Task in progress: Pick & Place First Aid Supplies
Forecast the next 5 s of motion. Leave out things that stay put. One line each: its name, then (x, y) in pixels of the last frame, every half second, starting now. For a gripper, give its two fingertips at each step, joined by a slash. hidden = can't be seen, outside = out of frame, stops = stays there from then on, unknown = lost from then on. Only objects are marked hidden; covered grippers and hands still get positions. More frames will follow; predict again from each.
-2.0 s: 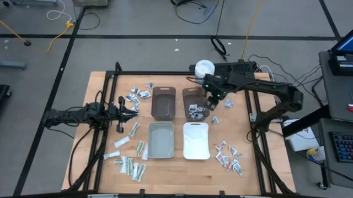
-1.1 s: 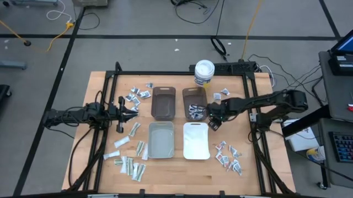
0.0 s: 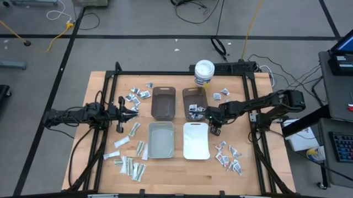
robot's right gripper: (217, 122)/(217, 121) (225, 114)/(225, 114) (209, 104)/(209, 104) (200, 105)/(200, 105) (198, 108)/(198, 106) (205, 101)/(206, 95) (223, 96)/(229, 92) (227, 99)/(233, 96) (227, 102)/(230, 101) (229, 102)/(229, 102) (234, 97)/(234, 97)

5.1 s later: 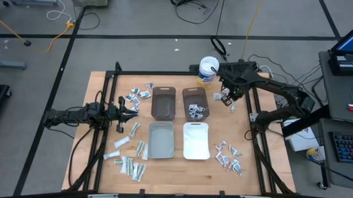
robot's right gripper: (235, 97)/(235, 97) (230, 96)/(230, 96) (209, 96)/(209, 96) (200, 101)/(200, 101) (197, 107)/(197, 107) (196, 109)/(198, 105) (199, 107)/(201, 101) (210, 105)/(214, 99) (227, 104)/(233, 100) (230, 107)/(236, 104) (228, 108)/(235, 106)

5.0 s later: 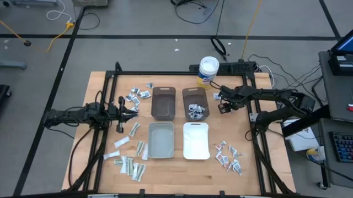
small white packet: (233, 108) (233, 111) hidden hidden (224, 102) hidden hidden hidden hidden hidden (195, 106)
robot's right gripper: (228, 108)/(234, 106) (230, 109)/(231, 109) (231, 107)/(231, 107) (232, 100)/(232, 100) (214, 98)/(214, 98) (199, 96)/(199, 96) (196, 102)/(196, 102) (197, 106)/(199, 103) (196, 108)/(199, 102) (194, 104)/(197, 99) (207, 97)/(211, 92)

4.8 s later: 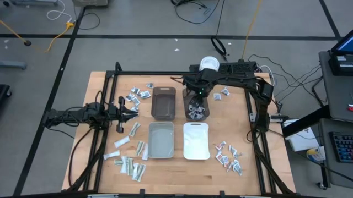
robot's right gripper: (200, 100)/(204, 94) (207, 95)/(212, 90) (221, 89)/(226, 85) (225, 91)/(230, 87) (225, 94)/(229, 90) (225, 94)/(227, 92) (229, 93)/(229, 93) (232, 90)/(232, 90) (219, 92)/(219, 92) (199, 92)/(199, 92) (195, 97)/(195, 97)

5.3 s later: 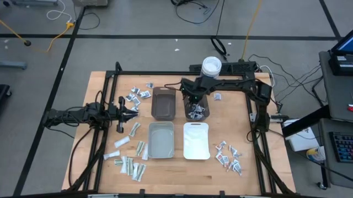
small white packet: (194, 114) (194, 114) (194, 114) (198, 114) (203, 114) (206, 114) (200, 115) (192, 116) stops
small white packet: (199, 109) (199, 109) (199, 109) (202, 109) (206, 108) (209, 107) (205, 111) (198, 112) stops
small white packet: (195, 106) hidden (195, 106) (198, 105) (201, 105) (203, 105) (200, 107) (194, 108) stops
brown plastic bin: (196, 104) (196, 104) (196, 104) (199, 104) (203, 104) (205, 104) (201, 106) (195, 106) stops
robot's right gripper: (192, 99)/(192, 99) (192, 103)/(195, 97) (194, 107)/(197, 101) (207, 105)/(211, 99) (213, 100)/(216, 94) (225, 96)/(229, 92) (213, 105)/(217, 100) (208, 106)/(212, 101) (216, 100)/(219, 94) (214, 100)/(217, 95) (216, 100)/(217, 99)

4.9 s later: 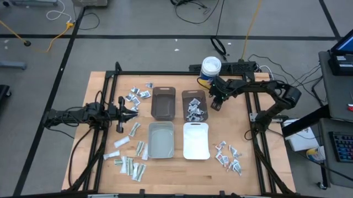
robot's right gripper: (216, 100)/(217, 98) (221, 100)/(221, 100) (228, 99)/(228, 99) (208, 96)/(208, 96) (196, 104)/(196, 104) (194, 113)/(195, 110) (192, 109)/(196, 104) (196, 105)/(202, 102) (212, 128)/(216, 124) (234, 145)/(239, 141) (231, 148)/(235, 144)

